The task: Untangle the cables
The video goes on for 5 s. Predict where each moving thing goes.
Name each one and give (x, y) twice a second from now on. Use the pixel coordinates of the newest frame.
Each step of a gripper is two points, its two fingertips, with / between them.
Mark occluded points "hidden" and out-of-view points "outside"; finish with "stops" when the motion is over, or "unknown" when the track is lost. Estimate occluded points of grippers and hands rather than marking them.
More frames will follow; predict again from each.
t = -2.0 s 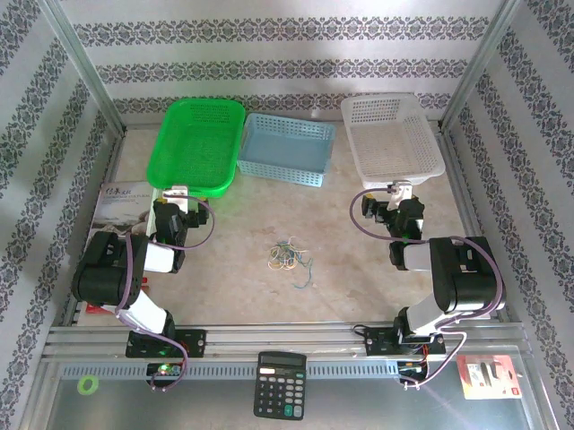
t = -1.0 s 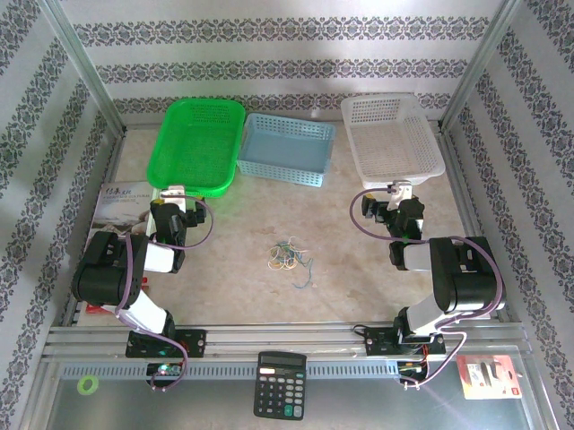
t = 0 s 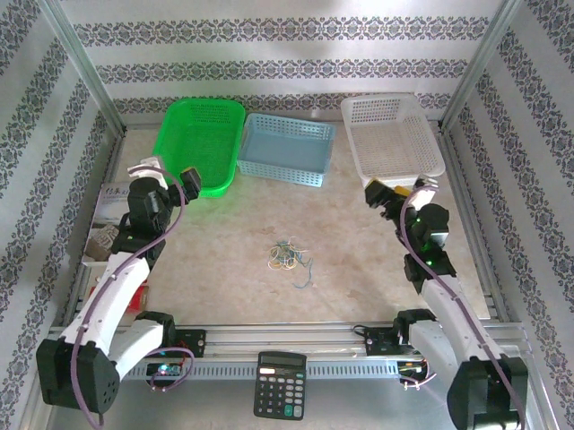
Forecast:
blue cable: (297, 262) (297, 262) (293, 259) (289, 256) (287, 253) (286, 251) (287, 249) (287, 245) (285, 236) stops
robot's left gripper: (157, 179)/(190, 171) (211, 201)/(242, 203) (221, 212)/(251, 212) (219, 214)/(249, 212) (220, 218)/(249, 214) (227, 219)/(256, 215) (229, 219)/(259, 216) (233, 217)/(261, 214) (249, 210)/(273, 210) (262, 208)/(276, 207) (275, 207)/(284, 205)
robot's right gripper: (373, 179)/(395, 187) (317, 237)/(343, 234) (291, 264)/(311, 261) (272, 252)/(290, 250) (275, 246)/(293, 244) (299, 260)/(313, 259) (297, 263)/(306, 263) (300, 243)/(300, 243) (294, 214)/(294, 214) (290, 208)/(290, 208) (290, 206)/(290, 206)

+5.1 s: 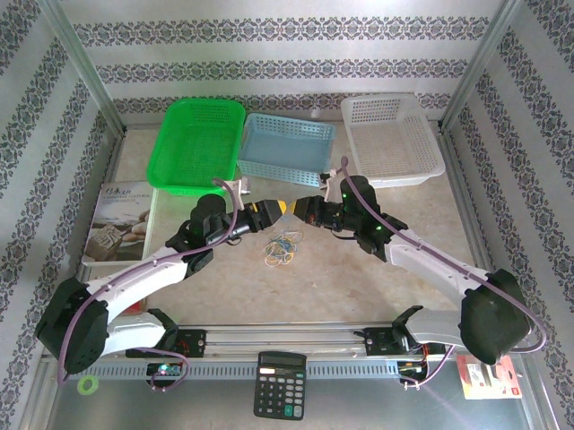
blue cable: (283, 234) (284, 235) (284, 236) (285, 236) (286, 235) (289, 231) (293, 228) (298, 195) (291, 163) (235, 137) (199, 135)
white cable: (281, 247) (281, 247) (281, 247) (281, 247) (281, 248) (283, 252) (283, 254) (292, 233) stops
yellow cable: (279, 253) (279, 253) (279, 253) (279, 253) (279, 253) (281, 254) (283, 256) (296, 236) stops
blue cable: (281, 247) (281, 247) (281, 247) (281, 247) (281, 248) (284, 249) (287, 251) (293, 232) stops
robot's left gripper: (277, 207)/(285, 206) (283, 210)/(289, 209) (286, 212)/(291, 212) (288, 215)/(291, 214) (289, 210)/(289, 210) (293, 189)/(293, 189) (294, 188)/(294, 188) (301, 143)/(301, 143) (290, 111)/(290, 111) (221, 68)/(221, 68) (186, 76)/(186, 76)
robot's right gripper: (291, 207)/(291, 207) (294, 207)/(294, 207) (294, 207)/(294, 207) (295, 207)/(295, 207) (306, 204)/(312, 208) (300, 227)/(314, 225) (287, 227)/(301, 222) (295, 224)/(304, 223) (300, 228)/(310, 228) (298, 229)/(313, 230) (300, 217)/(315, 218)

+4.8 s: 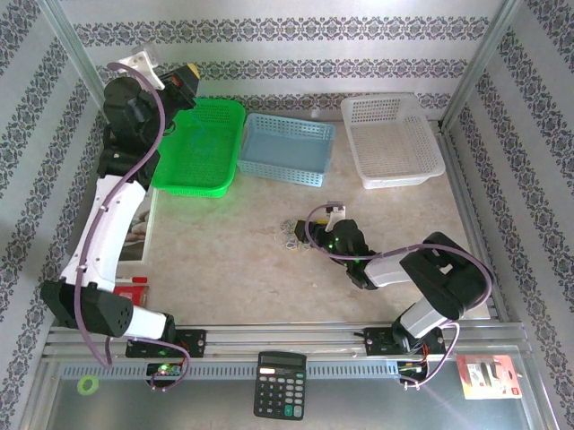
blue cable: (199, 125) (198, 150) (202, 153) (204, 152) stops
white cable: (290, 234) (290, 234) (290, 234) (290, 234) (290, 234) (290, 234) (290, 234) (285, 233) (276, 228) (282, 230) (282, 230)
yellow cable: (295, 237) (295, 237) (295, 237) (295, 237) (295, 237) (295, 237) (295, 237) (290, 234) (279, 228) (283, 230) (285, 230)
robot's left gripper: (192, 67)/(192, 67) (193, 106)/(193, 106) (186, 122)/(211, 113) (189, 125)/(214, 114) (227, 179)/(251, 172) (230, 215)/(252, 207) (233, 212)/(255, 204) stops
robot's right gripper: (298, 221)/(314, 222) (301, 218)/(316, 218) (307, 224)/(322, 224) (310, 228)/(327, 229) (316, 224)/(330, 227) (302, 230)/(309, 232) (287, 231)/(292, 232) (282, 228)/(282, 228) (283, 223)/(283, 223) (294, 240)/(294, 240) (300, 231)/(300, 231)

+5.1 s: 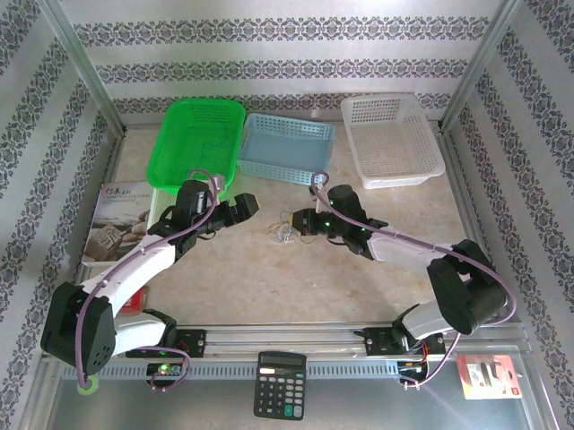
white cable: (283, 230) (276, 232) (272, 234) (272, 234) (272, 234) (272, 234) (272, 231) (276, 223) (284, 214) (288, 217) (297, 199)
yellow cable: (285, 230) (279, 233) (274, 236) (274, 236) (274, 236) (274, 236) (274, 236) (279, 232) (285, 226) (289, 226) (298, 224)
blue cable: (287, 232) (282, 234) (278, 235) (278, 236) (278, 236) (278, 236) (278, 235) (281, 231) (284, 224) (288, 227) (298, 224)
robot's left gripper: (235, 212)/(257, 204) (235, 213)/(258, 204) (236, 212)/(258, 204) (237, 209)/(257, 203) (242, 209)/(263, 207) (245, 213)/(261, 212) (256, 208)/(256, 208) (270, 174)/(270, 174) (282, 173)/(282, 173) (290, 177)/(290, 177) (296, 167)/(296, 167)
robot's right gripper: (290, 220)/(290, 220) (283, 224)/(283, 224) (296, 245)/(304, 245) (293, 223)/(304, 223) (281, 222)/(293, 221) (275, 228)/(288, 226) (278, 230)/(290, 228) (283, 238)/(294, 236) (287, 229)/(302, 226) (286, 214)/(303, 209) (290, 212)/(299, 210)

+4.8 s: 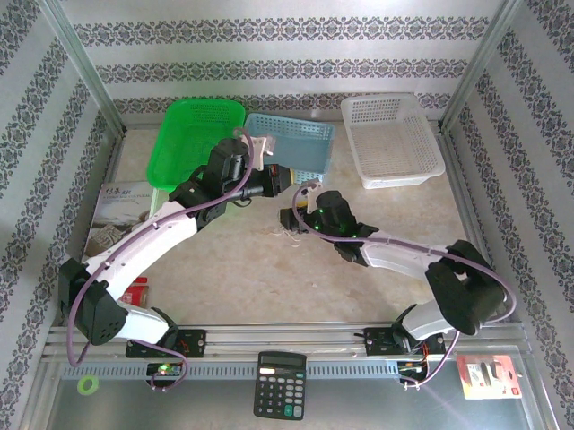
white cable: (292, 213) (302, 184) (294, 156) (285, 128) (268, 99) (242, 91) (249, 99) (277, 102) (306, 106) (295, 127) (287, 144)
yellow cable: (292, 221) (304, 228) (305, 231) (306, 235) (307, 236) (306, 238) (305, 240) (305, 243) stops
blue cable: (293, 222) (304, 227) (303, 228) (302, 229) (302, 230) (303, 232) (304, 233) stops
robot's left gripper: (294, 176)/(294, 176) (296, 128)/(296, 128) (292, 97)/(292, 97) (264, 57)/(264, 57) (233, 33)/(233, 33) outside (239, 27)/(239, 27) (265, 39)/(265, 39) (277, 50)/(277, 50) (281, 73)/(281, 73) (272, 101)/(294, 101)
robot's right gripper: (282, 210)/(297, 206) (298, 222)/(305, 221) (301, 228)/(309, 228) (305, 233)/(313, 233) (305, 232)/(314, 232) (305, 232)/(314, 232) (302, 227)/(316, 228) (311, 218)/(328, 220) (329, 214)/(345, 216) (336, 216)/(352, 218) (336, 218)/(352, 221)

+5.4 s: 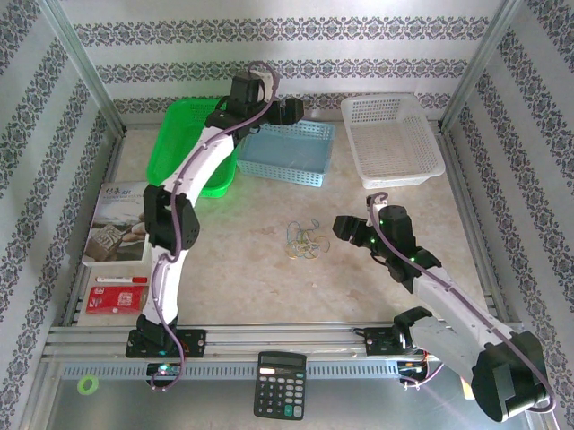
robot's left gripper: (273, 107)/(300, 108) (253, 165)/(279, 163) (246, 195)/(268, 187) (247, 193)/(269, 185) (248, 194)/(270, 185) (248, 194)/(270, 185) (249, 195)/(271, 187) (249, 195)/(272, 187) (249, 201)/(274, 194) (226, 201)/(255, 193) (235, 198)/(264, 192)
robot's right gripper: (336, 220)/(352, 223) (324, 231)/(338, 233) (313, 250)/(320, 249) (320, 255)/(327, 255) (317, 258)/(322, 258) (314, 255)/(315, 255) (303, 241)/(304, 241) (312, 249)/(312, 249) (319, 241)/(329, 241) (276, 219)/(285, 218) (296, 230)/(301, 230)

